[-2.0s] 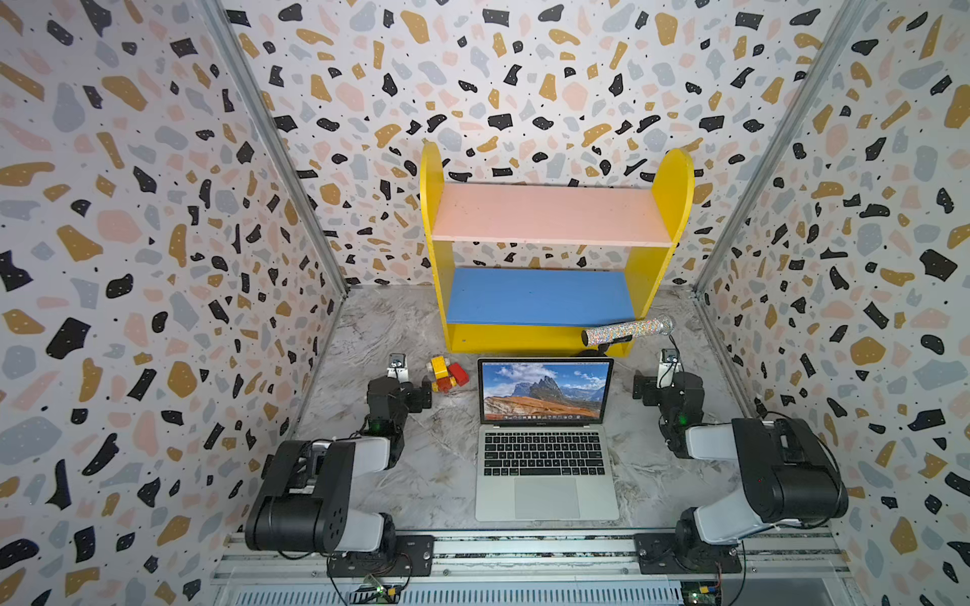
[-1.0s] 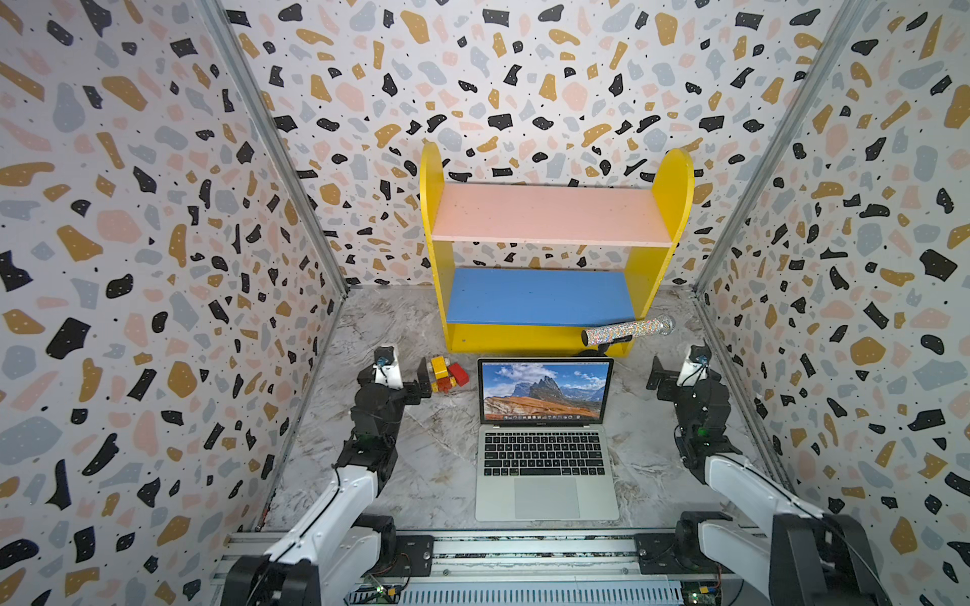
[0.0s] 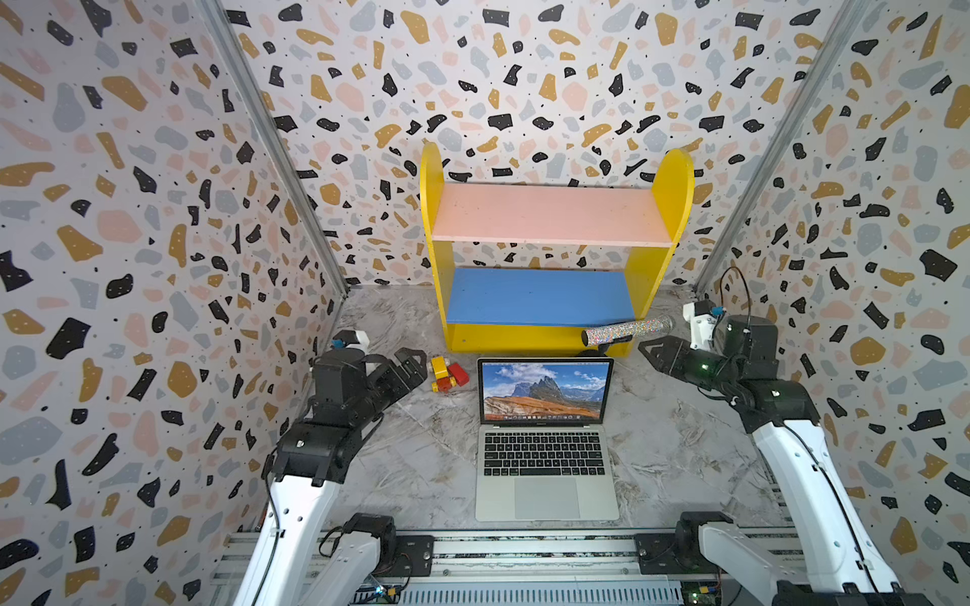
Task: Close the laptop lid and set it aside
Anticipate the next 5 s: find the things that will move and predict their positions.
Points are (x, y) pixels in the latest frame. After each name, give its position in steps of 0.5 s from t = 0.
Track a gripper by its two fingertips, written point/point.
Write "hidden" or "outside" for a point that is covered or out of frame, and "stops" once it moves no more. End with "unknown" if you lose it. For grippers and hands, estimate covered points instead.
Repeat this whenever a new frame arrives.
robot's left gripper: (391, 378)/(423, 354) (411, 423)/(445, 405) (421, 459)/(458, 445) (438, 475)/(476, 464) (455, 472)/(490, 461) (468, 465)/(496, 457) (476, 468)/(482, 467) stops
robot's right gripper: (639, 345)/(651, 351) (590, 345)/(591, 345) (557, 343)/(558, 343) (542, 344)/(543, 344) (540, 351)/(541, 351) (537, 357)/(538, 356) (537, 359)/(538, 359) (537, 360)/(537, 360) (535, 366)/(536, 365) (534, 371)/(535, 371) (539, 383)/(539, 383)

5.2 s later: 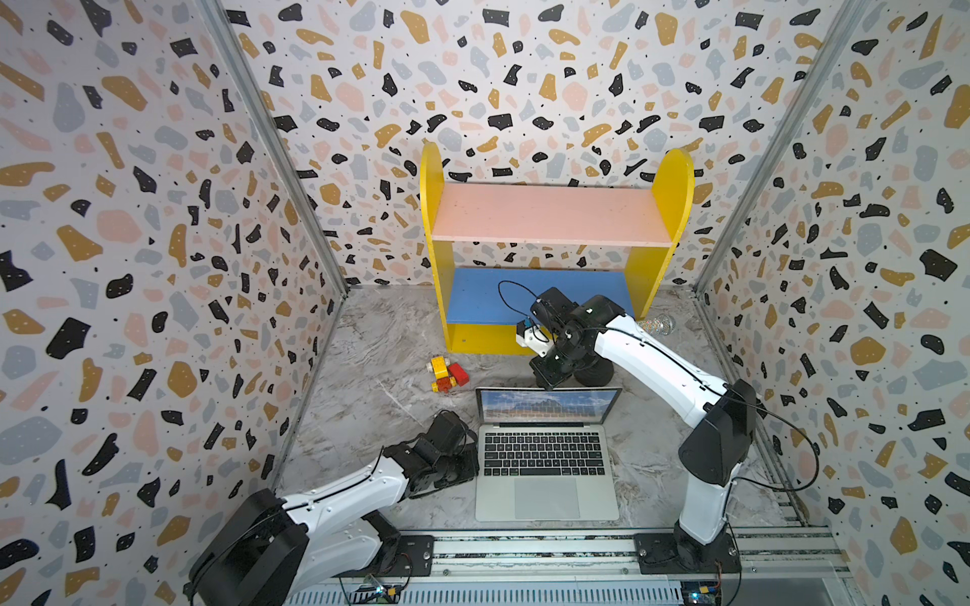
robot's left gripper: (477, 468)/(477, 468) (476, 468)/(477, 467) (476, 467)/(477, 467) (476, 467)/(477, 467) (472, 470)/(473, 470) (468, 468)/(469, 467) (457, 466)/(458, 465) (455, 463)/(456, 463) stops
robot's right gripper: (539, 386)/(540, 386) (539, 393)/(540, 393) (541, 394)/(542, 394) (540, 402)/(541, 401) (540, 410)/(541, 410) (543, 416)/(544, 415) (543, 417)/(544, 417) (543, 420)/(544, 419) (545, 423)/(545, 423) (550, 429)/(550, 428) (556, 434)/(557, 434)

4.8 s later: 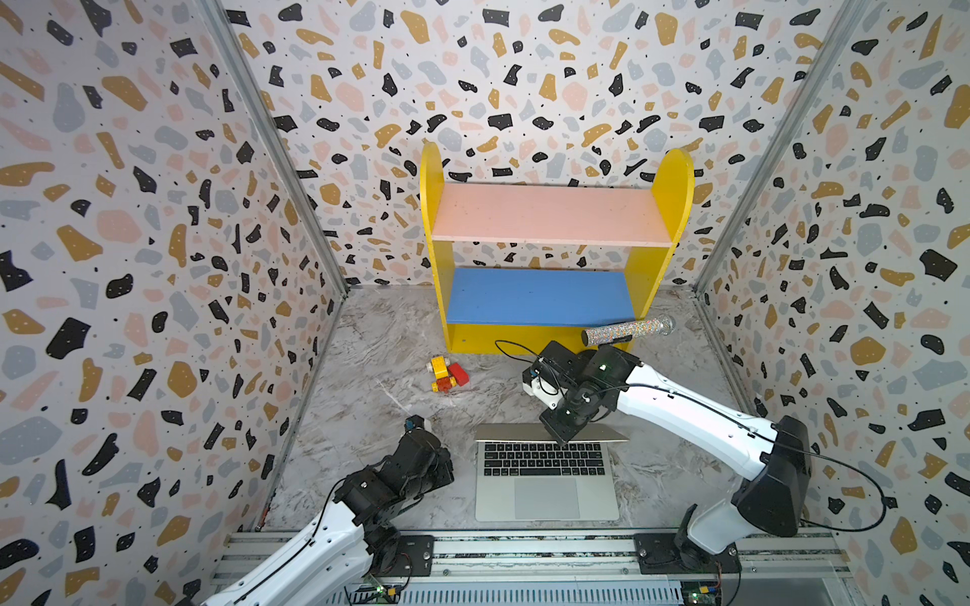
robot's right gripper: (554, 434)/(554, 433) (559, 438)/(560, 438) (564, 446)/(564, 445) (568, 455)/(568, 454) (570, 461)/(571, 460) (573, 466)/(573, 466) (575, 474)/(576, 473) (576, 479)/(577, 478) (576, 484)/(576, 483) stops

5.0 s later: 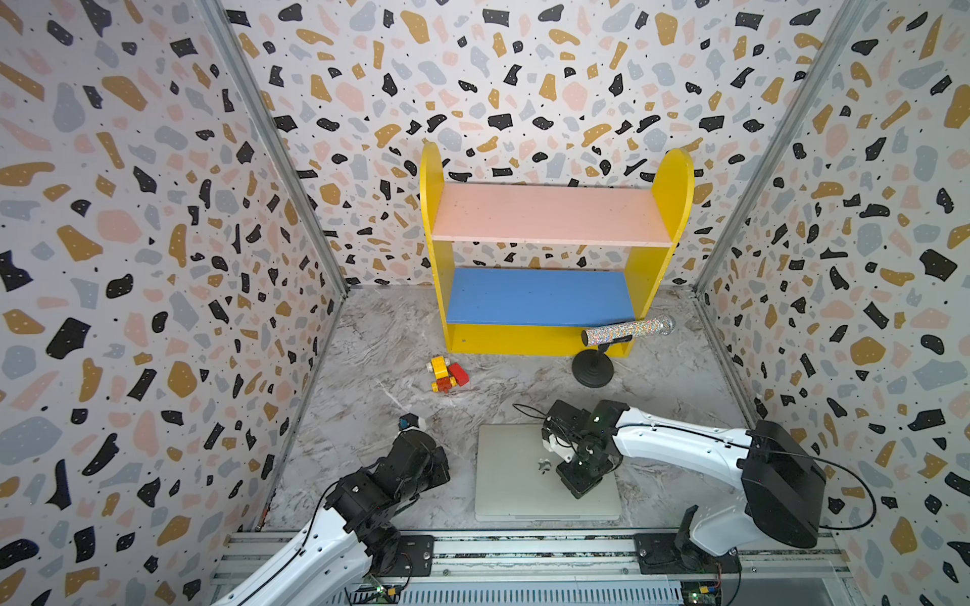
silver laptop: (546, 473) (546, 473) (546, 473) (546, 473) (546, 473) (546, 473) (546, 473) (543, 470) (539, 466) (530, 461) (529, 456)
robot's left gripper: (444, 461)/(445, 460) (444, 460)/(445, 460) (445, 461)/(446, 460) (447, 463)/(455, 460) (453, 470)/(474, 463) (460, 489)/(480, 481) (469, 487)/(488, 478) (475, 484)/(492, 475) (475, 481)/(490, 471) (473, 483)/(484, 475) (474, 479)/(482, 472)
robot's right gripper: (574, 491)/(575, 490) (574, 494)/(575, 494) (575, 484)/(575, 483) (587, 469)/(609, 459) (606, 466)/(644, 467) (600, 479)/(631, 494) (591, 473)/(616, 490) (590, 472)/(611, 487) (588, 469)/(603, 482) (585, 466)/(593, 475) (587, 463)/(590, 468)

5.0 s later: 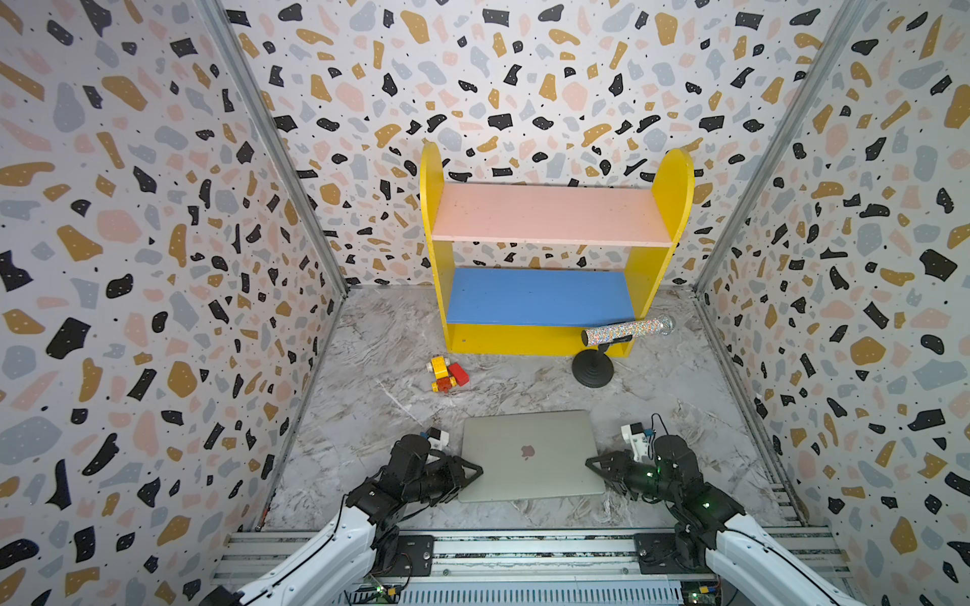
silver laptop: (529, 456) (529, 444) (530, 420) (532, 401) (533, 391) (533, 380) (535, 360) (536, 339) (535, 321) (536, 306) (538, 286)
robot's left gripper: (474, 479)/(482, 472) (474, 467)/(479, 460) (472, 442)/(475, 436) (471, 416)/(474, 412) (469, 405)/(473, 400) (469, 395)/(472, 391) (469, 376)/(472, 372) (470, 357)/(473, 353) (468, 334)/(471, 330) (467, 319)/(470, 314) (469, 300)/(473, 294)
robot's right gripper: (587, 463)/(590, 468) (588, 450)/(590, 454) (592, 429)/(594, 432) (597, 414)/(598, 418) (599, 406)/(600, 410) (600, 396)/(602, 399) (603, 375)/(605, 379) (606, 355)/(608, 358) (605, 337)/(607, 341) (603, 322)/(605, 326) (605, 302)/(606, 306)

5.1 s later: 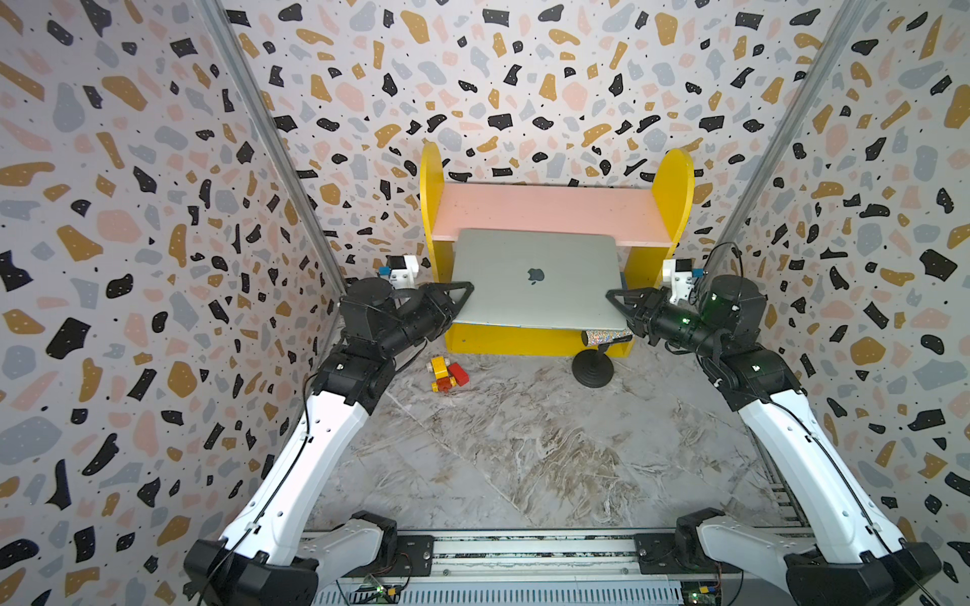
silver laptop: (538, 280) (541, 262) (541, 249) (542, 238) (544, 231) (542, 225) (541, 226) stops
robot's left gripper: (471, 293)/(475, 288) (479, 275)/(481, 270) (481, 262)/(483, 257) (484, 249)/(485, 244) (487, 241)/(488, 236) (496, 246)/(499, 230) (495, 247)/(498, 229) (495, 244)/(498, 224) (496, 245)/(499, 225) (496, 246)/(500, 223) (488, 256)/(494, 230)
robot's right gripper: (605, 295)/(607, 300) (608, 275)/(608, 280) (606, 261)/(606, 267) (605, 250)/(605, 256) (607, 244)/(607, 250) (604, 235)/(604, 241) (604, 237)/(604, 242) (607, 240)/(607, 248) (611, 240)/(611, 254) (639, 240)/(640, 254) (645, 250)/(647, 264)

